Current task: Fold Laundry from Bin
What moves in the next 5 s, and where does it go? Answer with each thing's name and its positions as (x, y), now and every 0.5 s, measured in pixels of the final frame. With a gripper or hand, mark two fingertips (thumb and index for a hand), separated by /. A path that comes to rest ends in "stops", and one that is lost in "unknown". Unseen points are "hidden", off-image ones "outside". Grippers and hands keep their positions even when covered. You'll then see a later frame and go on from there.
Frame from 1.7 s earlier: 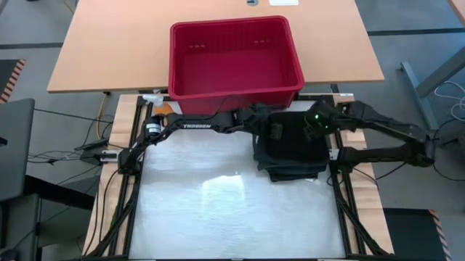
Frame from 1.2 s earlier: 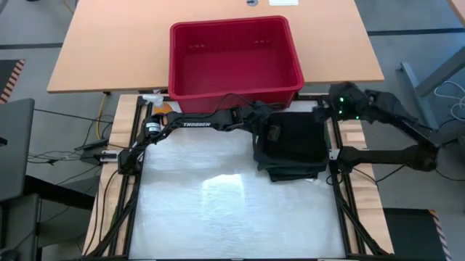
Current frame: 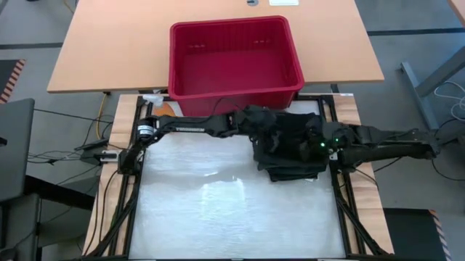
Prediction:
left gripper: (283, 127)/(283, 133) (282, 130)/(282, 136) (284, 128)/(284, 133) (282, 134)/(282, 142) (267, 140)/(266, 149) (256, 152)/(254, 161) (218, 153)/(217, 156) (187, 144)/(187, 146) (179, 138)/(179, 139) (209, 135)/(209, 136) (245, 138)/(244, 140)
right gripper: (295, 137)/(296, 144) (291, 153)/(293, 161) (291, 149)/(291, 157) (279, 154)/(280, 163) (293, 146)/(293, 155) (301, 138)/(300, 148) (282, 143)/(282, 150) (281, 142)/(281, 145) (293, 136)/(293, 138) (313, 131)/(313, 134) (314, 134)/(314, 137)

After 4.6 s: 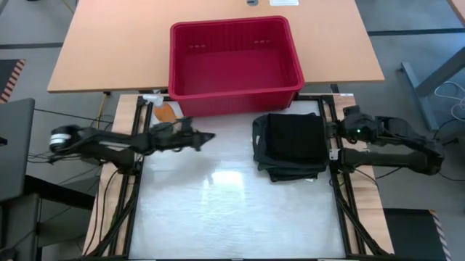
stack of folded dark clothes: (291, 146) (291, 146) (276, 147) (251, 149) (247, 151) (243, 152) (244, 152) (245, 152) (245, 153) (248, 156) (246, 139)
left gripper: (215, 134)/(215, 136) (252, 138)/(251, 141) (243, 138)/(243, 142) (221, 138)/(221, 141) (216, 145)/(216, 148) (212, 151)/(212, 154) (217, 152)/(217, 155) (226, 153)/(226, 156) (234, 152)/(234, 154) (236, 152)/(236, 154) (227, 138)/(227, 141)
right gripper: (318, 130)/(318, 133) (313, 135)/(313, 138) (287, 135)/(288, 138) (259, 138)/(259, 141) (268, 139)/(269, 143) (275, 143)/(276, 147) (272, 153)/(273, 156) (266, 155)/(266, 159) (256, 158)/(256, 161) (259, 159)/(259, 162) (264, 147)/(264, 150)

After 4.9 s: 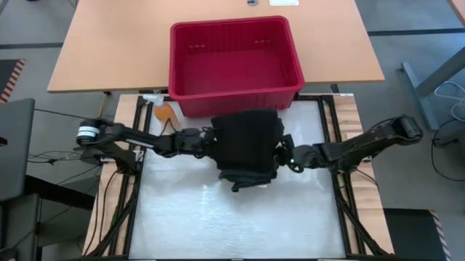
stack of folded dark clothes: (247, 148) (240, 102) (239, 50) (231, 46) (229, 61) (233, 69) stops
left gripper: (230, 146)/(230, 149) (216, 108)/(216, 111) (220, 55)/(221, 58) (217, 46)/(217, 49) (213, 56)/(213, 59) (212, 58)/(209, 62) (211, 57)/(207, 62) (220, 64)/(218, 70) (234, 97)/(235, 103) (228, 136)/(228, 140) (211, 144)/(211, 146)
right gripper: (264, 155)/(264, 158) (264, 112)/(264, 115) (261, 56)/(260, 59) (245, 46)/(245, 49) (243, 56)/(243, 59) (250, 57)/(254, 62) (255, 53)/(258, 59) (254, 56)/(255, 64) (258, 88)/(257, 96) (266, 130)/(265, 136) (270, 139)/(270, 144)
hand on the left: outside outside outside (203, 224)/(190, 212) (198, 217)/(189, 203) (195, 216)/(183, 203) (191, 224)/(179, 211) (190, 235)/(177, 221) outside (16, 256)/(3, 255) (13, 254)/(1, 256)
hand on the right: outside outside outside (262, 225)/(273, 212) (259, 216)/(268, 203) (273, 218)/(284, 204) (279, 226)/(290, 213) (280, 236)/(292, 223) outside outside outside

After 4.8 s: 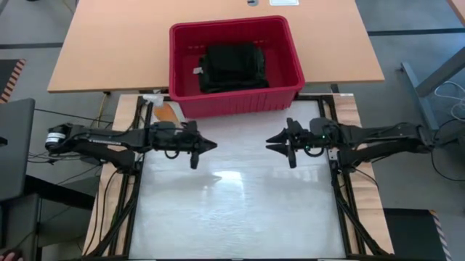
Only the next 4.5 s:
left gripper: (217, 144)/(217, 146) (201, 144)/(201, 145) (188, 142)/(188, 144) (182, 141)/(182, 142) (181, 145)/(181, 146) (180, 145)/(180, 146) (181, 146)/(181, 147) stops
right gripper: (265, 141)/(265, 146) (277, 137)/(277, 141) (287, 135)/(287, 137) (294, 136)/(294, 138) stops

